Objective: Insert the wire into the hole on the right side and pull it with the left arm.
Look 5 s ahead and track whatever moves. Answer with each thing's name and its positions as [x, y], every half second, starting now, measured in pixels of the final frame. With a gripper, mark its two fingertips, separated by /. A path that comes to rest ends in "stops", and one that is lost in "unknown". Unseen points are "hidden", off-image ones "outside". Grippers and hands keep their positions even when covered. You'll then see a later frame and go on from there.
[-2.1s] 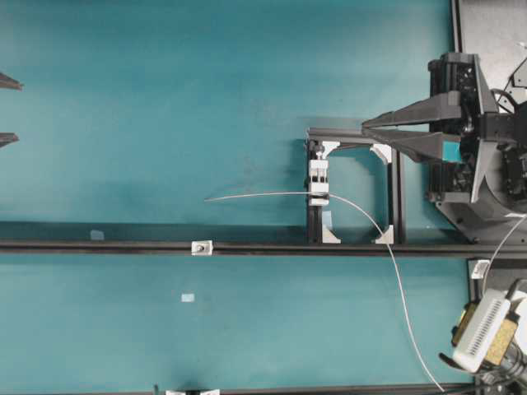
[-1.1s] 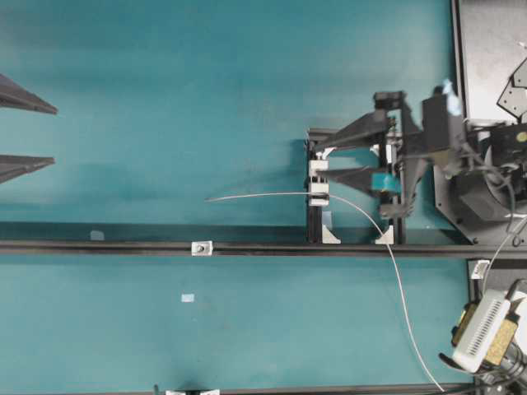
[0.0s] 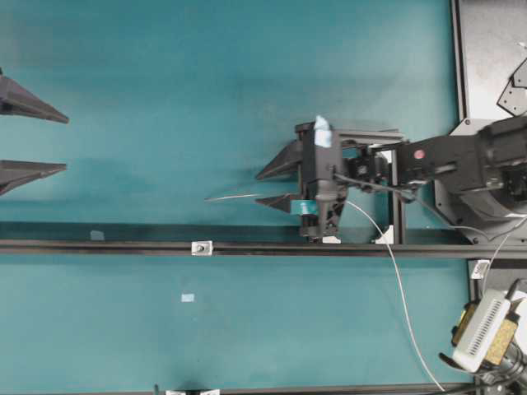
thin white wire: [373, 222] [373, 222] [372, 221] [372, 221] [373, 221] [373, 221] [371, 219] [378, 234] [378, 247] [371, 264] [362, 281]
robot's left gripper: [68, 123]/[65, 169] [68, 123]/[65, 169] [68, 123]/[65, 169] [68, 124]/[65, 169] [66, 125]/[63, 169] [66, 128]/[63, 172] [66, 130]/[63, 174] [99, 141]/[96, 183] [149, 179]/[145, 218] [169, 209]/[161, 249] [176, 228]/[167, 267]
robot's right gripper: [259, 206]/[261, 174] [241, 205]/[244, 175] [232, 204]/[234, 176] [233, 191]/[233, 189] [241, 184]/[241, 182] [263, 161]/[263, 159] [290, 154]/[290, 152] [310, 179]/[310, 176] [305, 203]/[305, 201] [283, 239]/[284, 236] [270, 250]/[270, 247]

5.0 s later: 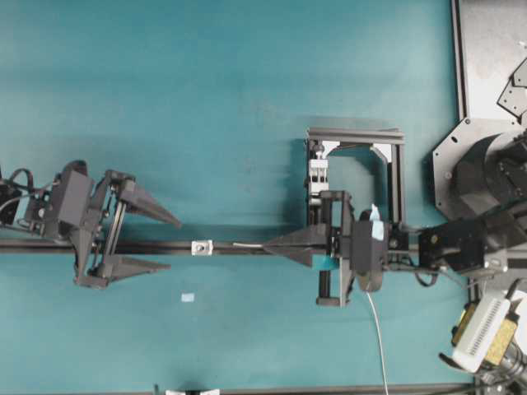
thin white wire: [362, 281] [359, 281] [355, 281] [352, 281] [349, 282] [347, 282] [336, 284] [320, 287] [304, 291] [296, 290] [291, 290]
robot's left gripper: [176, 228]/[167, 266] [187, 236]/[178, 274] [188, 237]/[179, 275] stops
robot's right gripper: [270, 250]/[271, 247] [261, 254]/[261, 251] [260, 254]/[260, 252] [258, 255]/[258, 253] [255, 255]/[255, 253] [252, 255]/[252, 254] [248, 254]/[248, 253] [242, 253]/[242, 252] [230, 253]/[230, 251] [223, 253]/[223, 251] [218, 252]/[218, 250]

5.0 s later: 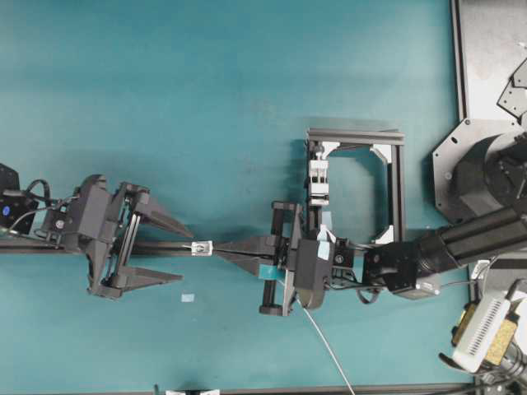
thin white wire: [291, 290] [291, 290] [291, 290] [291, 290] [291, 290] [291, 290] [301, 285] [289, 286] [266, 284] [252, 275] [251, 272]
robot's left gripper: [188, 241]/[179, 278] [188, 243]/[179, 280] [191, 244]/[181, 282] [191, 249]/[184, 278] [186, 259]/[186, 259] [185, 259]/[185, 259] [185, 259]/[185, 259] [172, 255]/[172, 255] [126, 241]/[126, 241] [98, 234]/[98, 234] [85, 237]/[85, 237]
robot's right gripper: [218, 252]/[218, 251] [217, 252]/[217, 251] [218, 252]/[218, 250] [217, 252]/[218, 250] [218, 252]/[218, 250] [217, 252]/[217, 251] [216, 275]/[224, 227] [221, 281]/[228, 229] stops

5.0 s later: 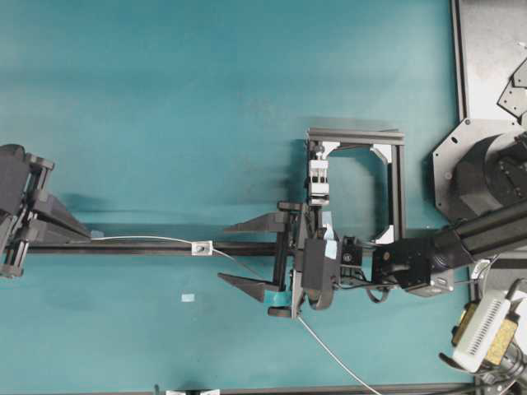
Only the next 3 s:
robot's left gripper: [85, 237]/[85, 237] [83, 236]/[83, 238] [89, 211]/[78, 265] [91, 192]/[82, 246] [87, 165]/[80, 220] [97, 151]/[92, 208] [109, 155]/[104, 211]
robot's right gripper: [221, 281]/[228, 229] [221, 281]/[228, 229] [221, 281]/[229, 229] [221, 281]/[228, 229] [225, 276]/[232, 223] [222, 264]/[231, 212] [235, 243]/[245, 191]

